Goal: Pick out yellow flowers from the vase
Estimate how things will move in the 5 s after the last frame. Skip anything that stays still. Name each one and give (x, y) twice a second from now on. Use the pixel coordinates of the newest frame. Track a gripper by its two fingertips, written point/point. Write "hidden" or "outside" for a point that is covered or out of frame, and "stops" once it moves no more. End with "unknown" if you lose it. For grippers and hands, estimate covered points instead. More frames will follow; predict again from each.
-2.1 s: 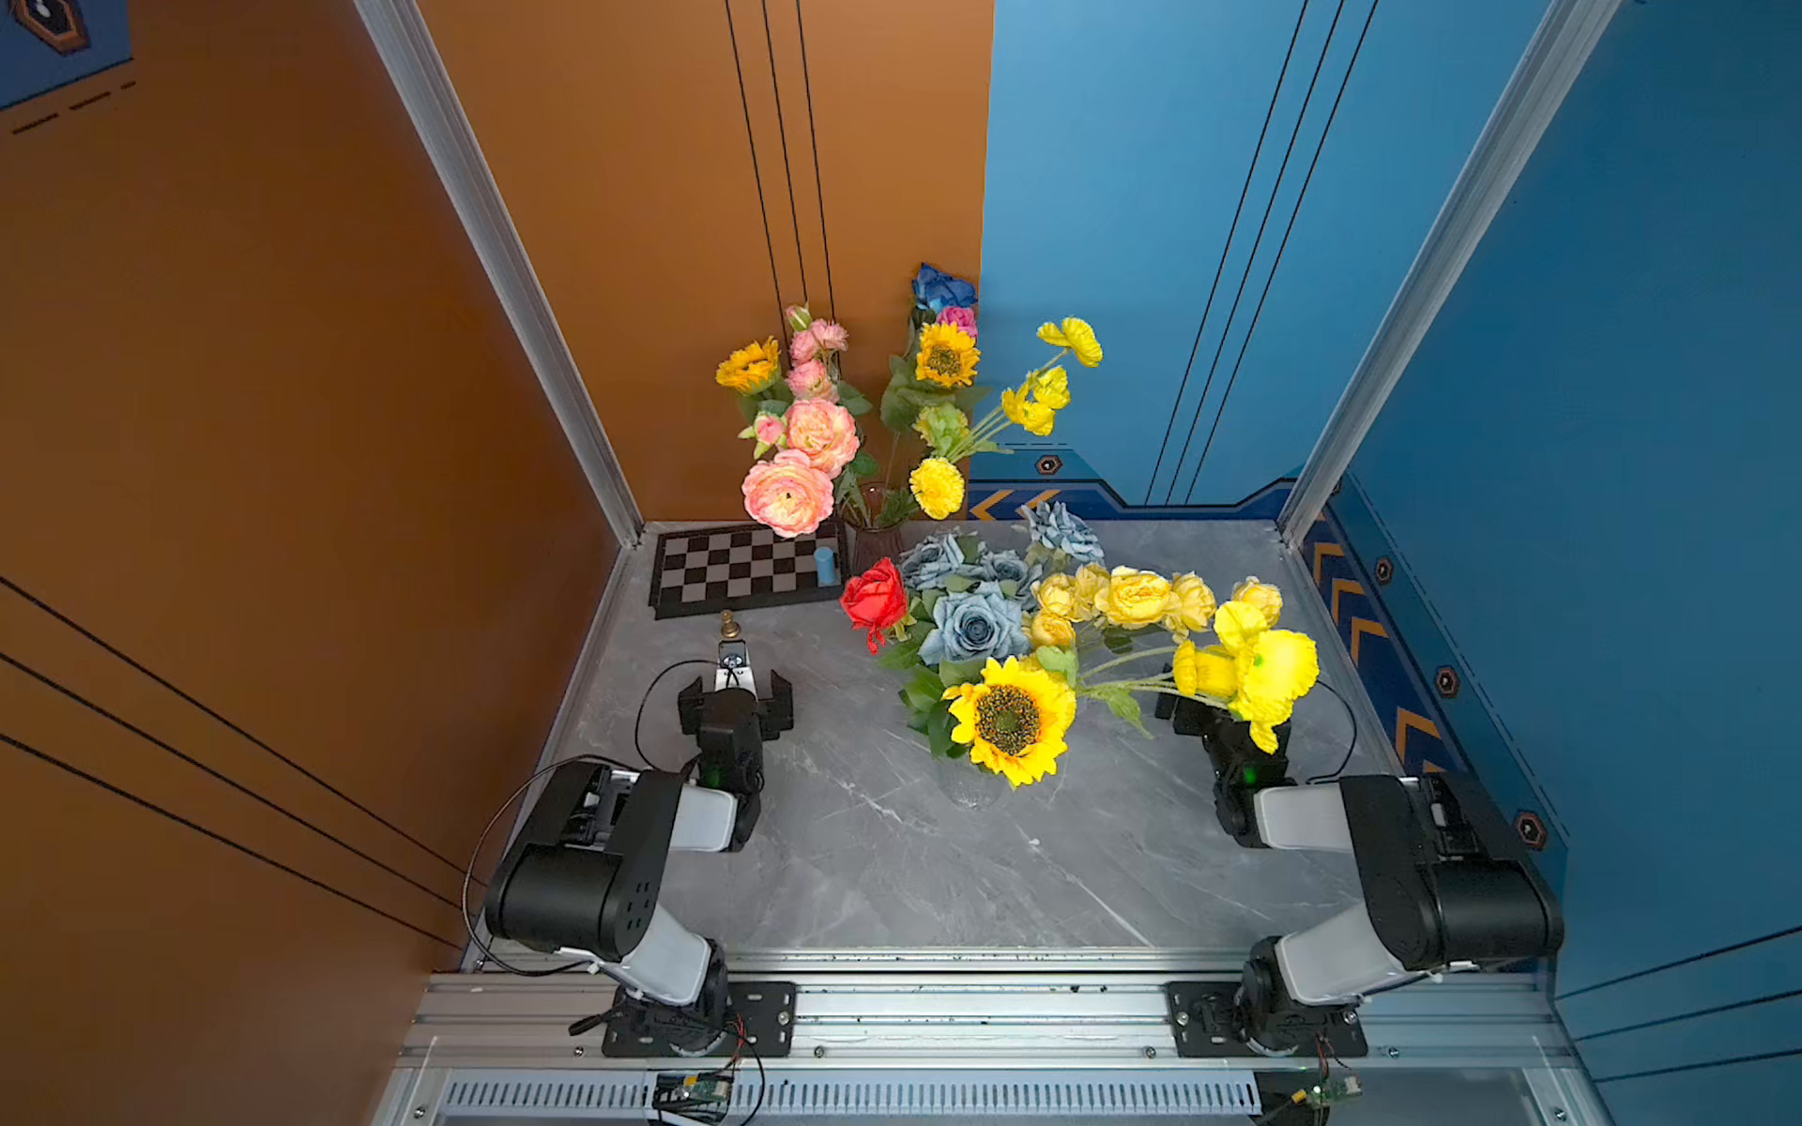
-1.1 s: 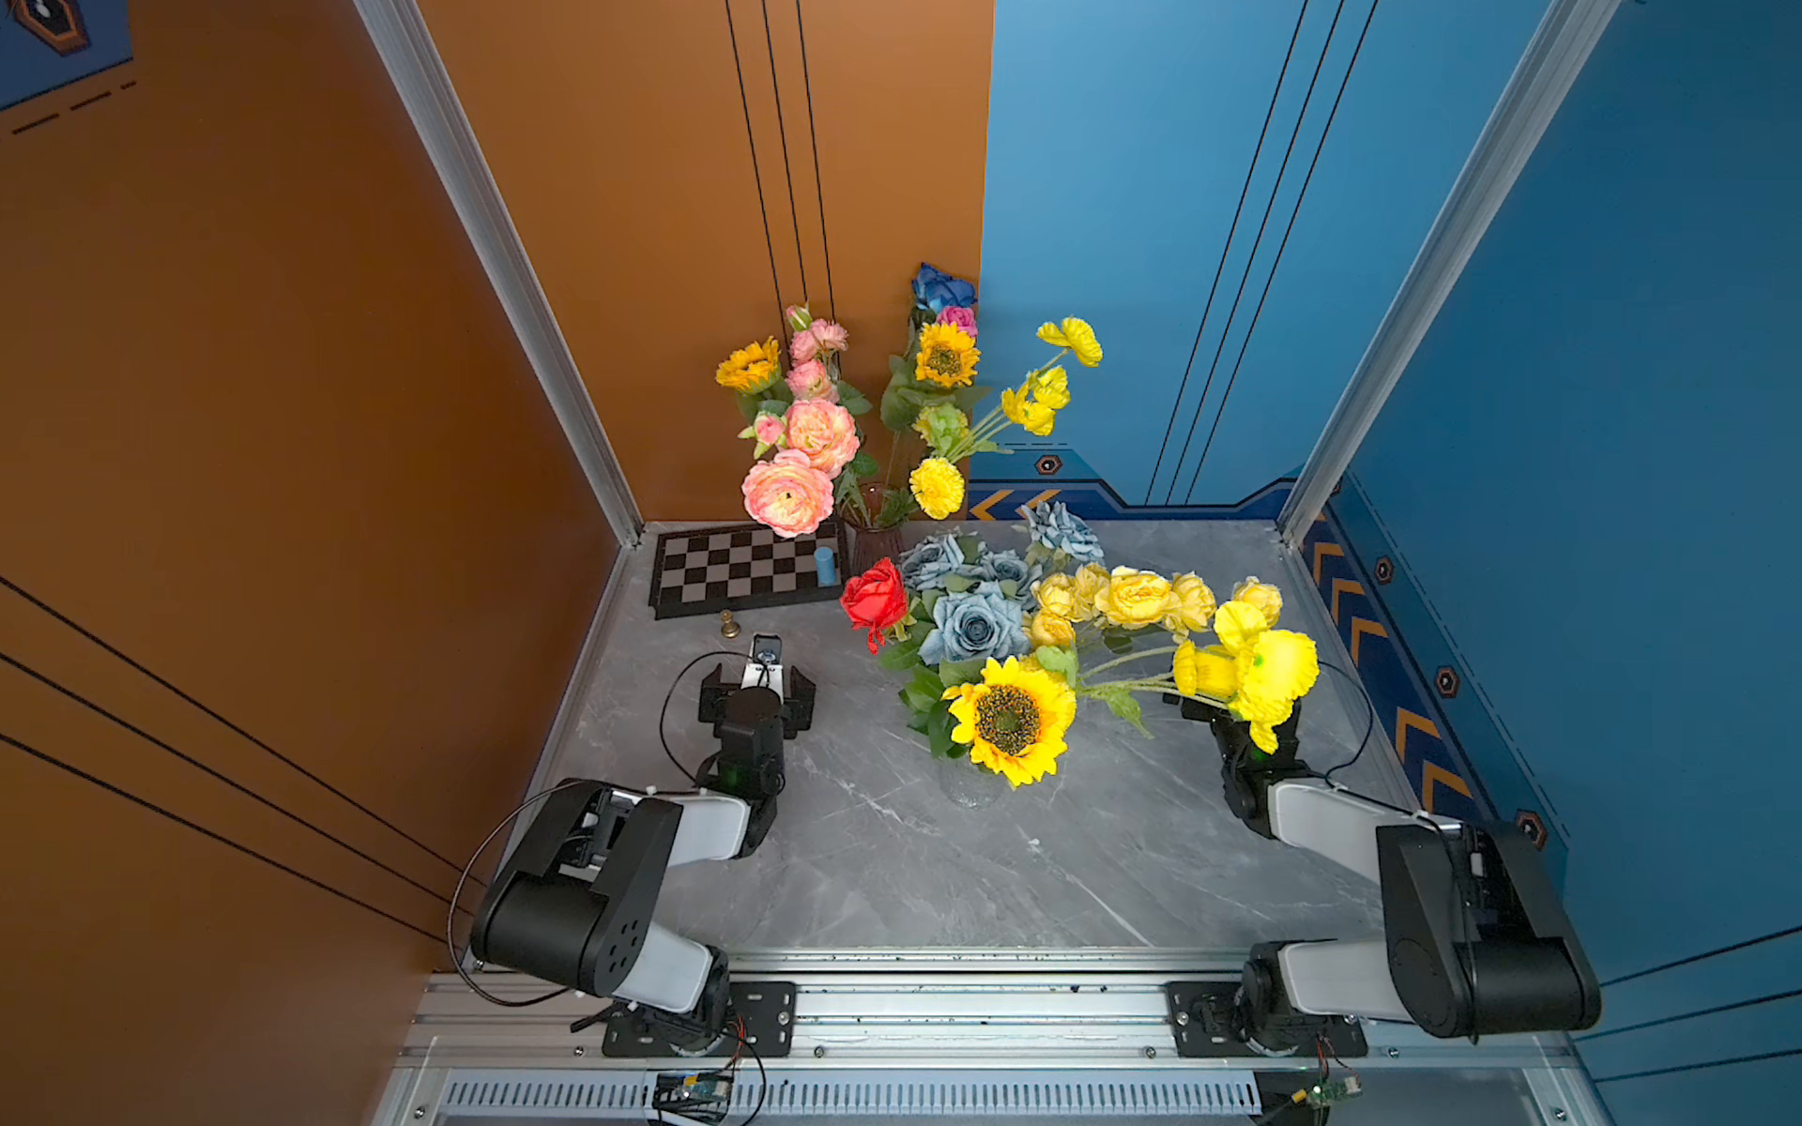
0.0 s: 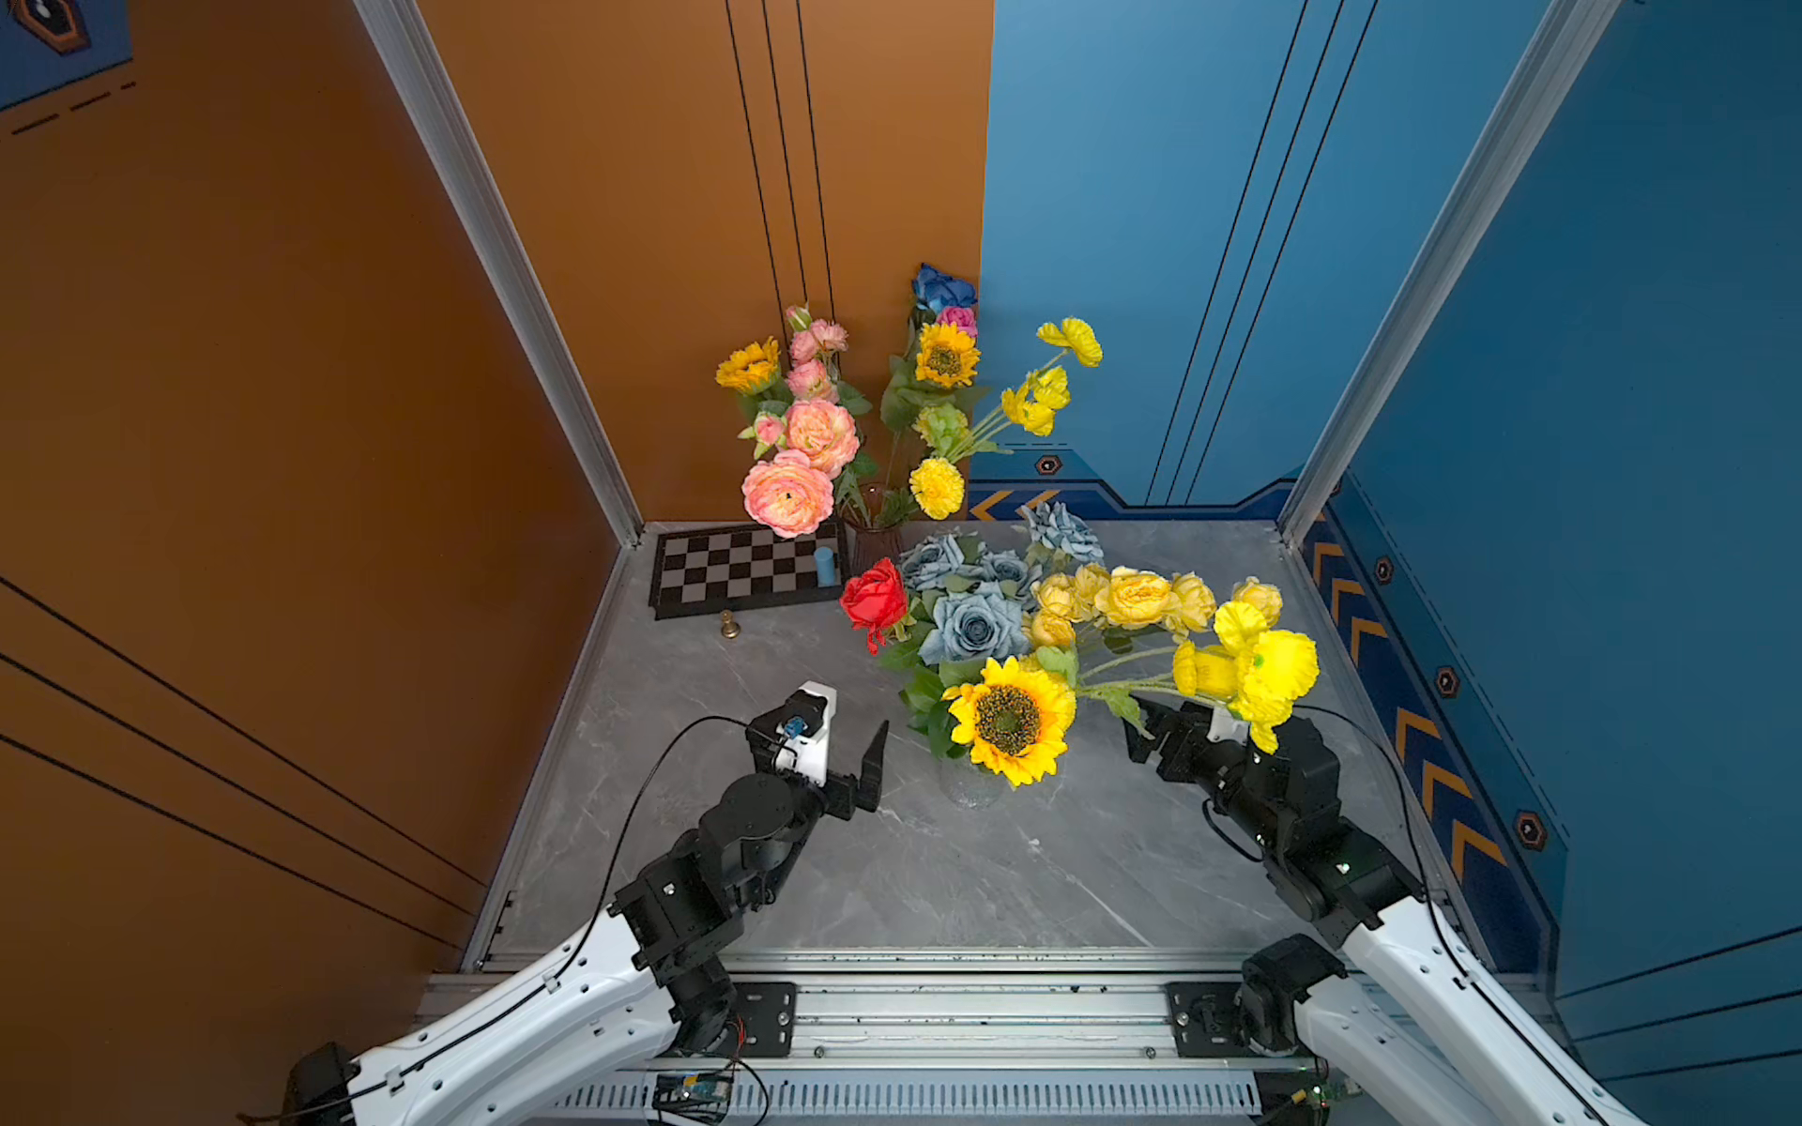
yellow poppy stem: (1199, 673) (1199, 673) (1199, 673) (1199, 668) (1201, 650) (1239, 645) (1322, 645) (1446, 640) (1515, 631) stops
large sunflower: (1008, 721) (1008, 721) (1008, 721) (1008, 721) (1005, 720) (1004, 715) (1012, 715) (1035, 712) (1064, 707) stops
robot's left gripper: (807, 698)/(886, 725) (822, 719)/(897, 753) (835, 725)/(908, 763) stops
robot's right gripper: (1120, 699)/(1181, 708) (1074, 741)/(1117, 729) (1062, 715)/(1095, 698) (1057, 694)/(1083, 681) (1058, 687)/(1062, 685) (1083, 676)/(1086, 674) (1150, 664)/(1153, 661) (1244, 655)/(1248, 653) (1338, 657)/(1341, 656) (1359, 660)/(1364, 661) (1384, 640)/(1390, 640)

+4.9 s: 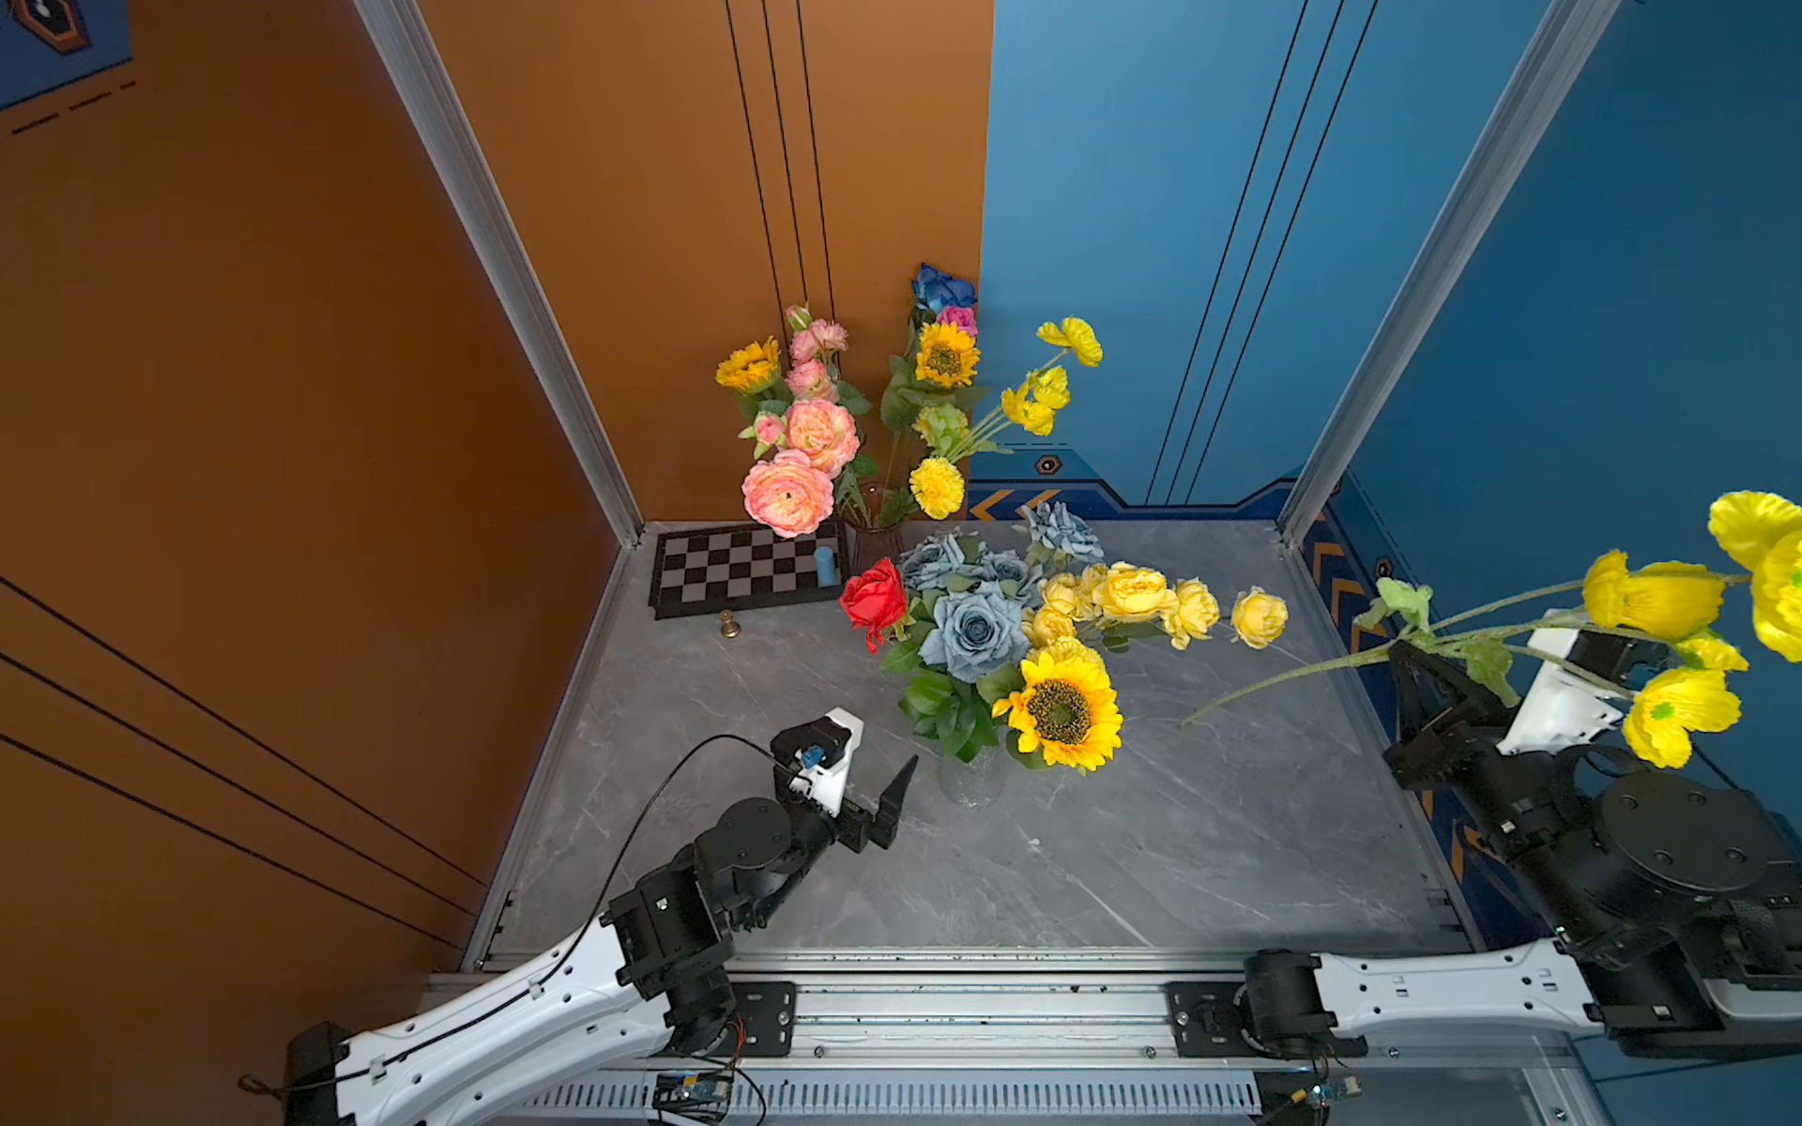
yellow poppy stem: (1532, 631) (1399, 594) (1422, 428) (1345, 399) (1296, 499) (1226, 607) (1195, 672) (1182, 692) stops
robot's right gripper: (1385, 646)/(1390, 646) (1311, 605)/(1318, 605) (1388, 502)/(1396, 504) (1359, 469)/(1365, 470) (1274, 538)/(1279, 539) (1217, 598)/(1220, 599) (1190, 651)/(1194, 652) (1176, 658)/(1189, 661) (1155, 636)/(1201, 649) (1144, 621)/(1190, 648) (1129, 667)/(1157, 695)

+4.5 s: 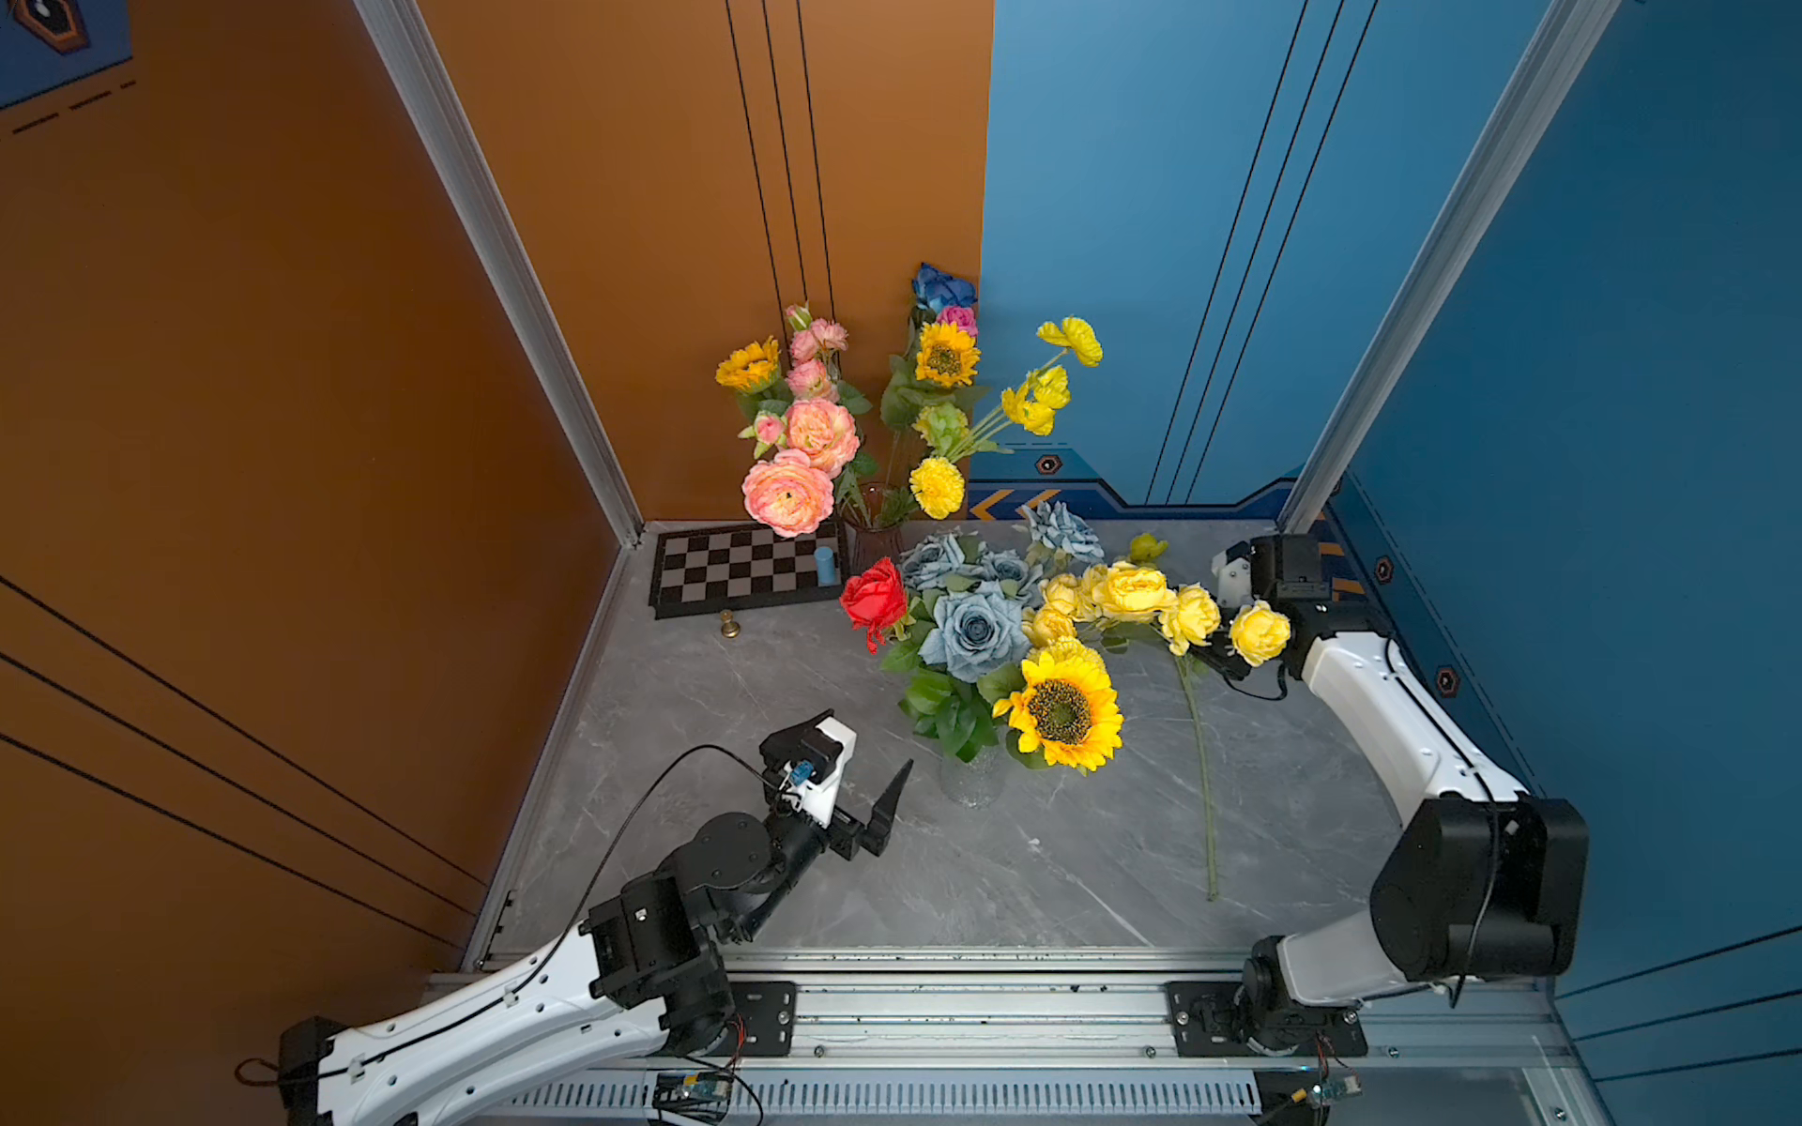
pale yellow rose spray: (1135, 619) (1135, 619) (1135, 619) (1135, 619) (1134, 624) (1131, 632) (1130, 636) (1135, 639) (1167, 638) (1212, 617) (1259, 571)
robot's right gripper: (1144, 621)/(1190, 648) (1129, 667)/(1157, 695) (1086, 684)/(1108, 693) (1067, 695)/(1085, 693) (1048, 678)/(1063, 674) (1048, 663)/(1057, 659) (1054, 675)/(1066, 670) (1060, 676)/(1063, 675) (1086, 667)/(1089, 665) (1136, 640)/(1139, 638) (1185, 591)/(1189, 590)

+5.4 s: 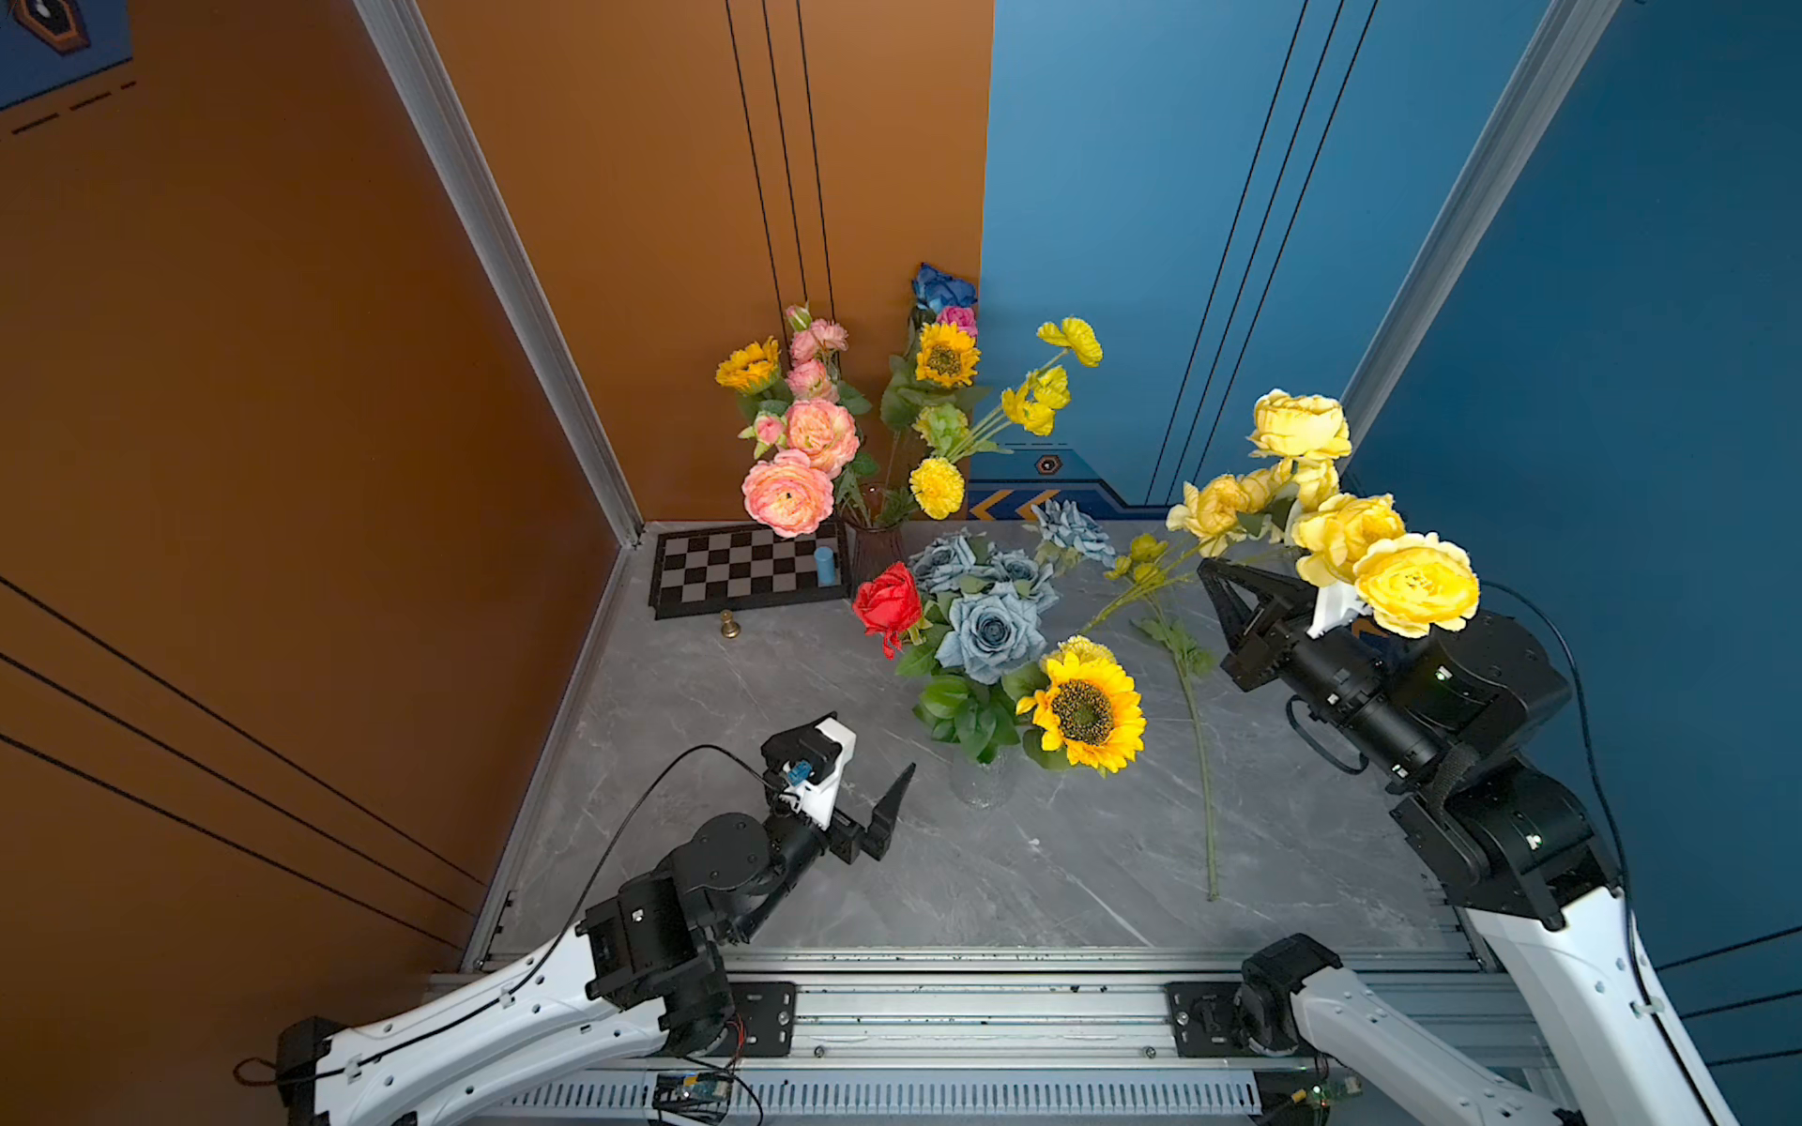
pale yellow rose spray: (1290, 535) (1328, 491) (1321, 493) (1246, 563) (1194, 633) (1172, 663) (1166, 674) (1158, 690) (1147, 708) stops
robot's left gripper: (839, 718)/(914, 768) (839, 718)/(914, 768) (836, 718)/(911, 769) (848, 718)/(920, 776) (878, 713)/(947, 774) (914, 730)/(981, 797) (952, 727)/(1022, 801) (946, 708)/(1022, 777) (951, 713)/(1027, 783) (977, 728)/(1040, 799) (1014, 717)/(1069, 780)
robot's right gripper: (1201, 564)/(1205, 563) (1253, 520)/(1258, 519) (1266, 531)/(1271, 531) (1239, 589)/(1245, 590) (1205, 641)/(1210, 641) (1184, 658)/(1189, 659) (1182, 666)/(1186, 666) (1169, 667)/(1195, 670) (1148, 659)/(1207, 668) (1124, 655)/(1189, 677) (1122, 663)/(1182, 689)

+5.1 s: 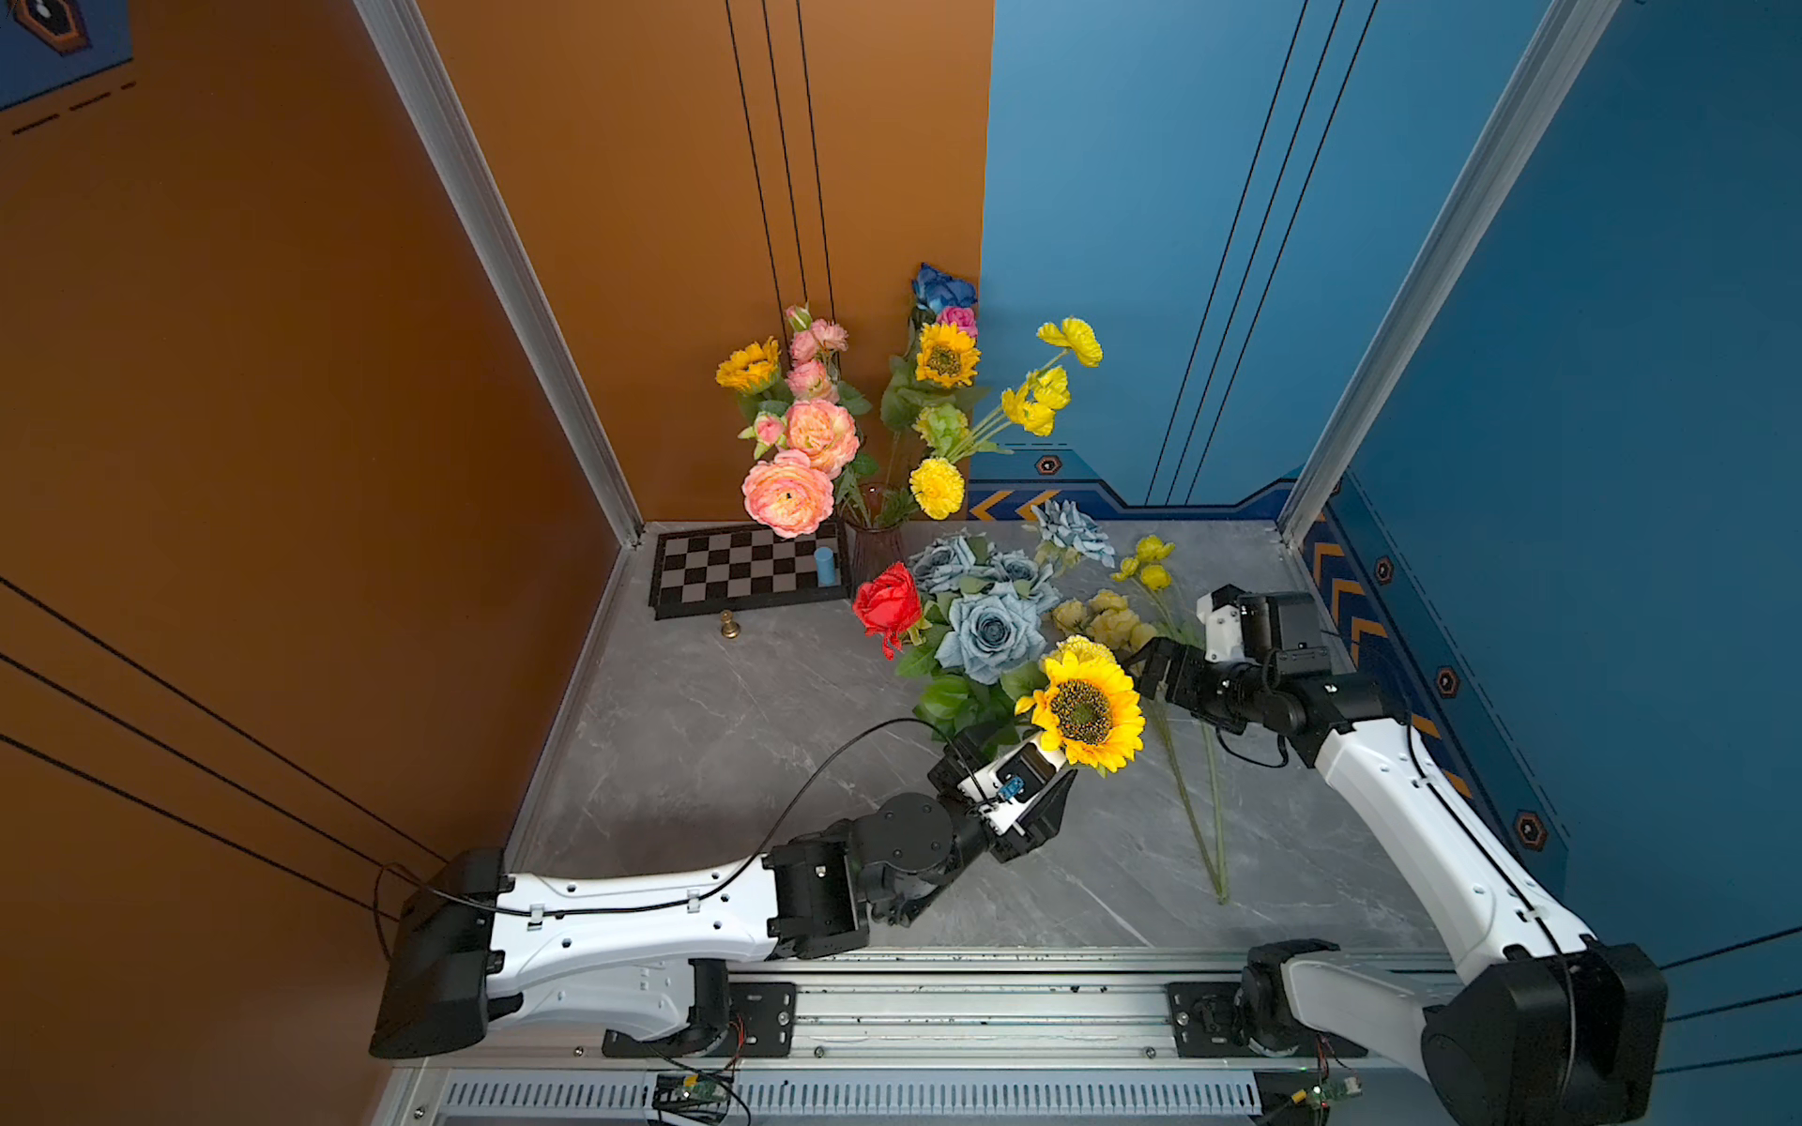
large sunflower: (1078, 712) (1092, 698) (1095, 693) (1090, 684) (1071, 671) (1066, 651) (1043, 597) (1019, 520) (969, 493) (909, 462) (849, 432)
robot's left gripper: (1020, 713)/(1072, 770) (1028, 710)/(1067, 752) (1030, 694)/(1065, 728) (1045, 704)/(1054, 712) (1043, 700)/(1048, 704) (1046, 679)/(1051, 684) (1040, 624)/(1046, 630) (1035, 540)/(1043, 545) (1008, 536)/(1015, 541) (974, 525)/(982, 529) (930, 499)/(937, 502)
robot's right gripper: (1122, 668)/(1181, 694) (1121, 671)/(1177, 698) (1119, 668)/(1171, 695) (1116, 667)/(1167, 693) (1111, 669)/(1161, 692) (1126, 665)/(1174, 682) (1149, 630)/(1196, 635) (1130, 589)/(1182, 573) (1090, 601)/(1139, 563) (1019, 617)/(1070, 553) (968, 589)/(1016, 527)

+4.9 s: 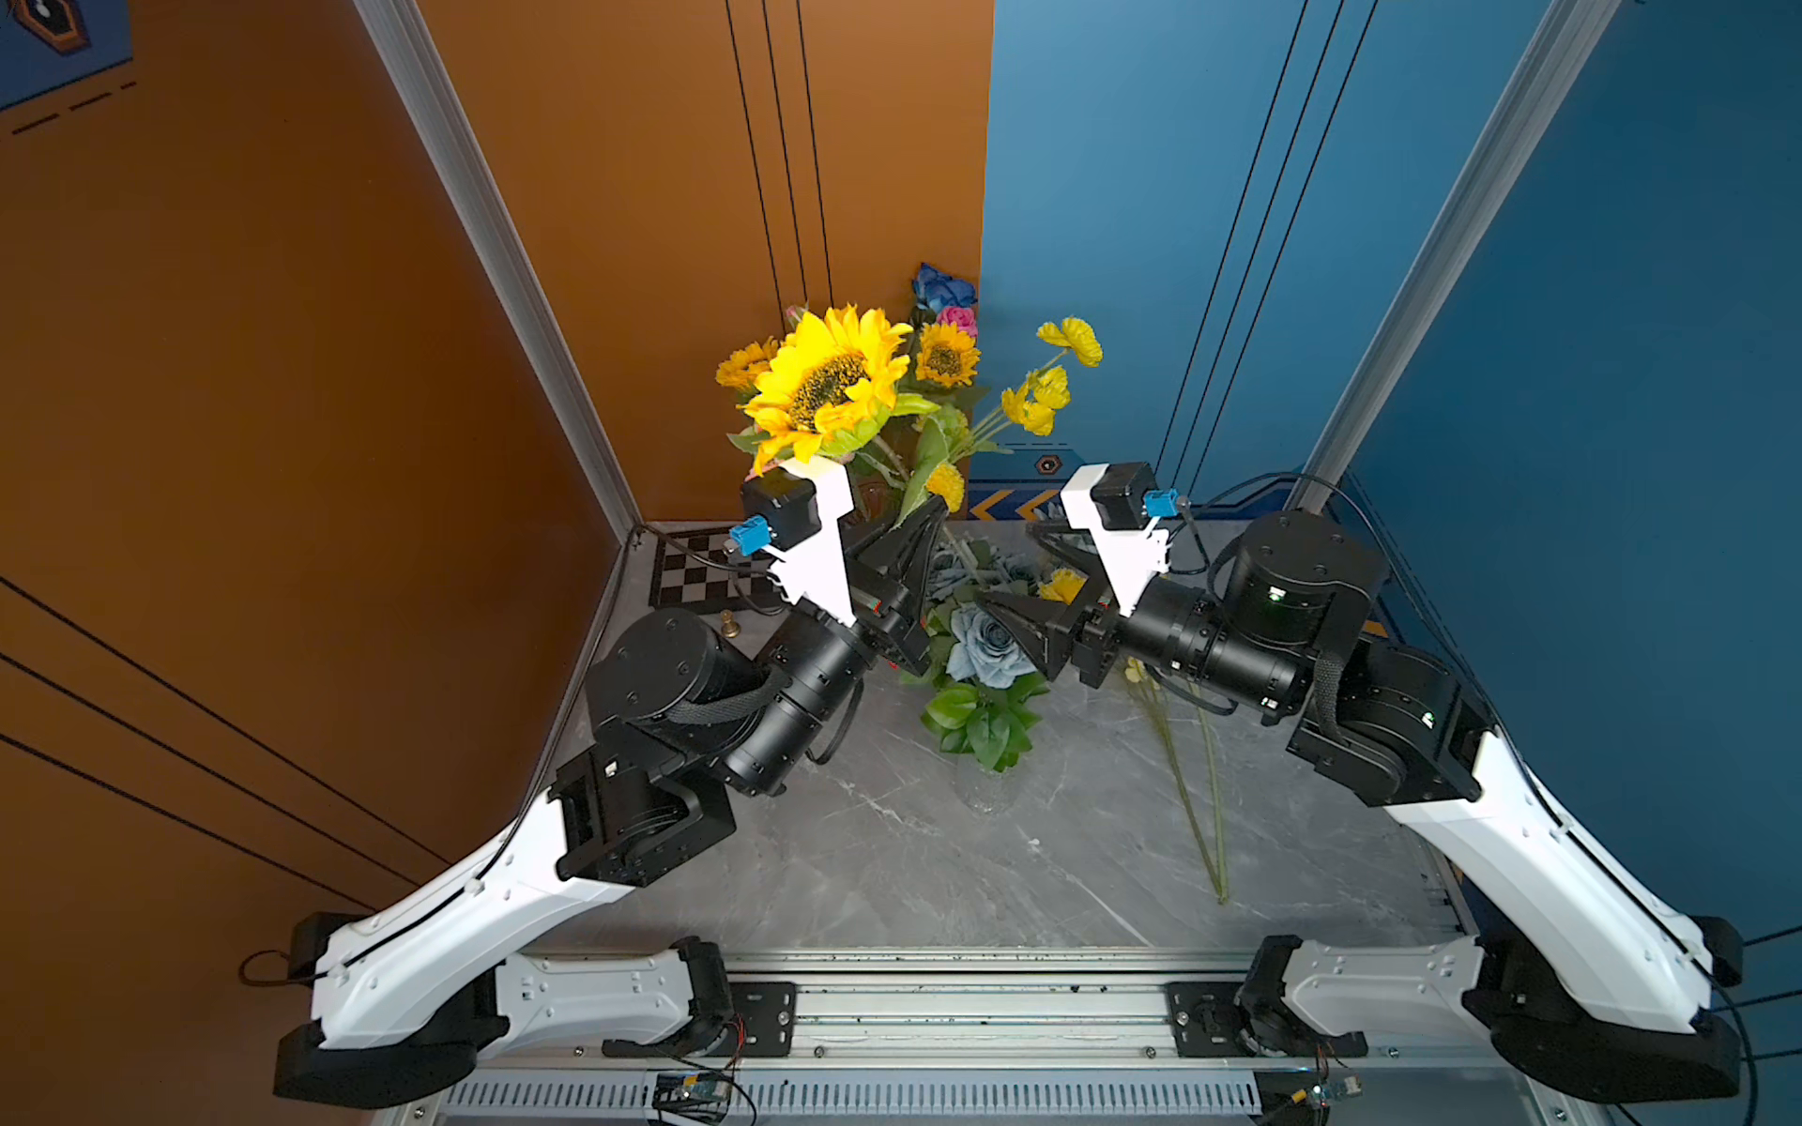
large sunflower: (853, 434) (833, 428) (828, 422) (909, 372) (1074, 320) (1301, 388) (1203, 552) (1181, 637) (1182, 665) stops
robot's left gripper: (937, 500)/(944, 503) (921, 493)/(927, 495) (913, 487)/(919, 489) (874, 487)/(972, 521) (881, 508)/(975, 560) (935, 550)/(1017, 625) (954, 576)/(1030, 657) (955, 593)/(1028, 674) (935, 593)/(1013, 664) (914, 581)/(995, 644) (913, 581)/(994, 643)
robot's right gripper: (975, 595)/(1025, 532) (930, 567)/(969, 517) (932, 559)/(935, 554) (943, 551)/(947, 546) (1056, 486)/(1061, 484) (1243, 496)/(1249, 497) (1189, 605)/(1193, 606) (1179, 663)/(1183, 663) (1183, 683)/(1187, 684) (1181, 698)/(1185, 698) (1160, 699)/(1211, 698)

